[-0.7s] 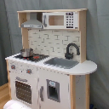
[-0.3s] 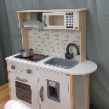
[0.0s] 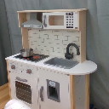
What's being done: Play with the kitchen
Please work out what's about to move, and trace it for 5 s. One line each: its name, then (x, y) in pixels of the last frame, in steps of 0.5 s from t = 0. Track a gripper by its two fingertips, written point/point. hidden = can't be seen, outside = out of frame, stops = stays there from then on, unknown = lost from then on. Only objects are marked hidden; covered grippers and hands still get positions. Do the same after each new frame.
white robot gripper: outside outside outside (1, 75)/(8, 82) (3, 73)/(10, 81) (6, 71)/(12, 79) (9, 69)/(15, 78) (9, 67)/(15, 75) (10, 65)/(15, 73) (12, 65)/(15, 70) (12, 66)/(14, 68)

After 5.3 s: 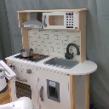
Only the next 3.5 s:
white robot gripper: (12, 66)/(14, 68) (12, 66)/(14, 68) (12, 66)/(14, 67) (11, 66)/(14, 67) (10, 66)/(15, 67) (10, 66)/(15, 68) (6, 67)/(14, 70) (4, 69)/(11, 72)

